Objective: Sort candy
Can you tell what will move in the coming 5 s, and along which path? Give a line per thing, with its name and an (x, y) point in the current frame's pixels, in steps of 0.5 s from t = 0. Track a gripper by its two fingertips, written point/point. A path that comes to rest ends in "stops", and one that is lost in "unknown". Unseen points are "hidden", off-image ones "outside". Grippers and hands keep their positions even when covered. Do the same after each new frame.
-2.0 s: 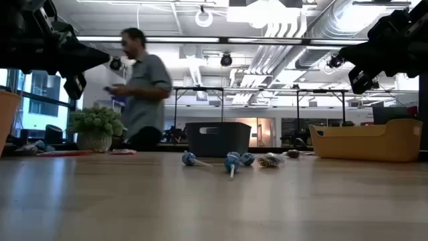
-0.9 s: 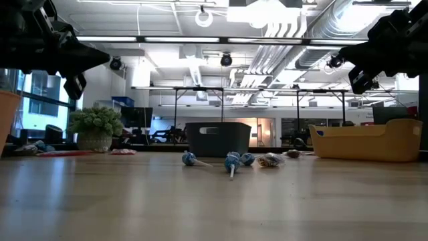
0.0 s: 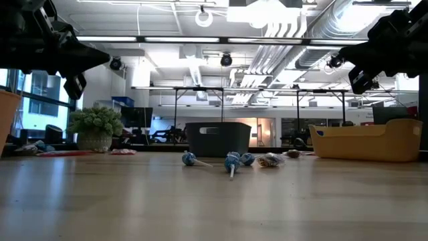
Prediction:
orange plastic bin: (1, 124) (1, 124) (1, 124) (1, 124) (1, 124) (1, 124) (28, 129) (103, 136) (112, 137) stops
robot's left gripper: (109, 59)/(109, 59) (109, 59)/(109, 59) (122, 33)/(122, 33) outside outside outside (80, 126)/(80, 126) (185, 99)/(185, 99) (82, 59)/(82, 59) outside outside
robot's right gripper: (340, 55)/(340, 55) (340, 55)/(340, 55) (340, 55)/(340, 55) (338, 28)/(338, 28) (309, 0)/(309, 0) (269, 18)/(269, 18) (269, 11)/(269, 11) (269, 13)/(269, 13) (269, 17)/(269, 17) (269, 25)/(269, 25) (269, 30)/(269, 30)

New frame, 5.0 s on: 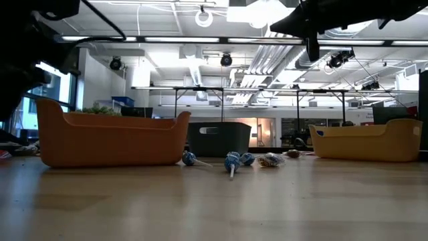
orange plastic bin: (112, 137) (110, 135) (113, 137) (113, 137) (113, 137) (113, 137) (113, 137) (113, 137) (113, 137) (113, 137) (130, 137)
red candy packet: (3, 155) (3, 155) (1, 153) (8, 104) (24, 159) (24, 159) (22, 159) (18, 158) (16, 159) (15, 162) (14, 163)
robot's left gripper: (0, 121)/outside outside outside outside (40, 43)/(40, 43) outside outside outside outside outside (69, 130)/(69, 130)

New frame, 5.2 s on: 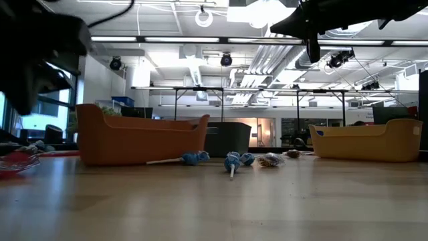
red candy packet: (13, 163) (13, 163) (13, 161) (31, 118) (60, 58) hidden hidden hidden hidden hidden hidden
robot's left gripper: (23, 114)/(23, 114) outside (8, 175)/outside outside (103, 78)/(102, 77) (127, 84)/(123, 78) outside outside outside (32, 80)/(31, 80) (136, 54)/(136, 53)
robot's right gripper: (269, 30)/(269, 30) (270, 32)/(270, 32) (270, 34)/(270, 34) (270, 36)/(270, 36) (270, 37)/(270, 37) (270, 37)/(270, 37) (272, 43)/(272, 43) (272, 44)/(272, 44) stops

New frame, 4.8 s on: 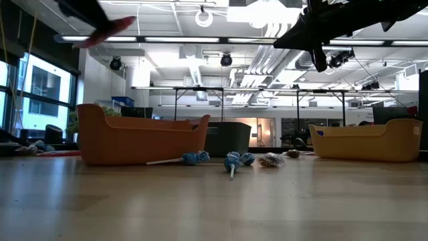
red candy packet: (65, 153) (65, 153) (65, 153) (65, 153) (65, 151) (109, 100) (137, 98) hidden hidden hidden hidden
robot's left gripper: (115, 35)/(115, 35) (142, 83)/(144, 81) (96, 103)/(105, 102) (70, 141)/(80, 144) (70, 156)/(75, 158) (112, 101)/(112, 101) (144, 93)/(146, 91) (143, 88)/(153, 85) (121, 130)/(138, 127) (114, 156)/(132, 154) (131, 143)/(133, 143)

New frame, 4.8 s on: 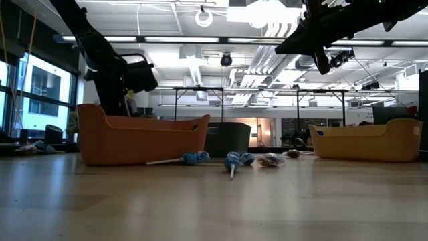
red candy packet: hidden (146, 91) (150, 70) hidden hidden hidden hidden hidden hidden hidden hidden
red candy packet: (310, 153) (310, 153) (310, 153) (310, 153) (310, 153) (310, 153) (309, 153) (267, 133) (197, 101) (155, 82) hidden
robot's left gripper: (126, 154)/(130, 154) (149, 92)/(150, 92) (151, 77)/(150, 74) (153, 87)/(154, 71) (155, 63)/(160, 41) (155, 62)/(161, 41) (161, 18)/outside outside outside outside outside
robot's right gripper: (275, 52)/(275, 52) (272, 42)/(272, 42) (269, 7)/(269, 7) (267, 38)/(271, 43) (278, 120)/(289, 122) (296, 154)/(305, 152) (304, 161)/(306, 160) (271, 109)/(271, 109) (192, 45)/(192, 45) (165, 63)/(176, 82) (392, 55)/(380, 75)

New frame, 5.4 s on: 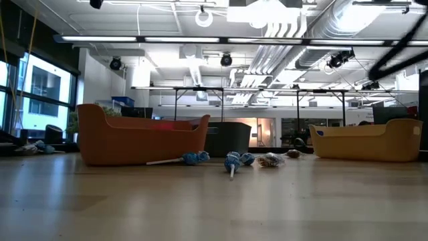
red candy packet: hidden hidden (406, 140) (207, 73) (162, 118) (161, 127) stops
robot's right gripper: outside outside outside (192, 45)/(193, 47) (171, 28)/(177, 49) (375, 77)/(363, 97) outside outside outside outside outside

